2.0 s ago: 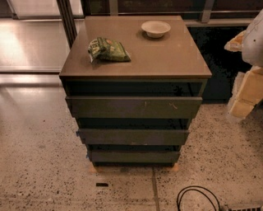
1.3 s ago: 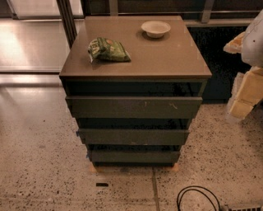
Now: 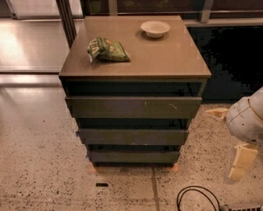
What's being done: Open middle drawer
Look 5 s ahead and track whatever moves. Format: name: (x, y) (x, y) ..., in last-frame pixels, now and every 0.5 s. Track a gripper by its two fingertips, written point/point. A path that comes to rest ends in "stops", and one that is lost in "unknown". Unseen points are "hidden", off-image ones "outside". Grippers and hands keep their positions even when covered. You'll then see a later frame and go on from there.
robot gripper: (206, 112)/(229, 182) (205, 114)/(229, 184) (190, 124)/(212, 189) (181, 125)/(197, 184) (175, 128)/(189, 185) (172, 133)/(184, 187) (168, 137)/(180, 190) (163, 139)/(173, 189) (160, 138)/(170, 188) (153, 134)/(163, 181) (151, 136)/(161, 179)

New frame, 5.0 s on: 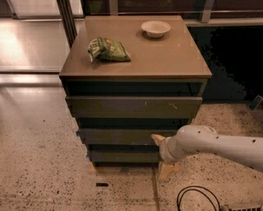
grey wooden drawer: (134, 131) (134, 131) (134, 131) (134, 131) (134, 130) (134, 130) (134, 130) (134, 131) (134, 132) (134, 137) (134, 140)
robot gripper: (151, 136)/(161, 179) (151, 135)/(159, 177) (151, 134)/(158, 175) (149, 132)/(156, 172) (145, 131)/(152, 168) (146, 128)/(152, 165) (146, 127)/(151, 164) (146, 126)/(151, 163) (147, 128)/(152, 165) (148, 134)/(155, 171) (148, 138)/(156, 175)

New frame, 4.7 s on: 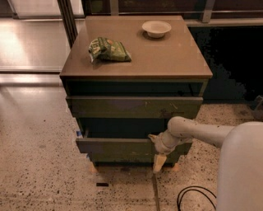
grey wooden drawer: (134, 139) (134, 140) (134, 142) (134, 143) (134, 147) (134, 150) (134, 151) (134, 154) (134, 156) (134, 157) (134, 158)
robot gripper: (148, 136)/(155, 172) (148, 139)/(156, 176) (147, 142)/(157, 180) (146, 143)/(157, 183) (149, 148)/(161, 189) (152, 154)/(165, 194) (152, 155)/(164, 197) (151, 161)/(165, 206) (151, 165)/(166, 209) (152, 165)/(166, 209) (153, 168)/(168, 209)

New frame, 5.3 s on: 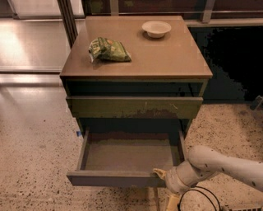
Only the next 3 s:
grey wooden drawer: (134, 159) (133, 164) (133, 168) (133, 168) (133, 171) (133, 174) (133, 175)
robot gripper: (153, 170)/(169, 209) (153, 177)/(169, 209) (152, 184)/(169, 209) (152, 184)/(169, 209) (152, 190)/(170, 209) (152, 195)/(171, 209) (151, 196)/(169, 209)

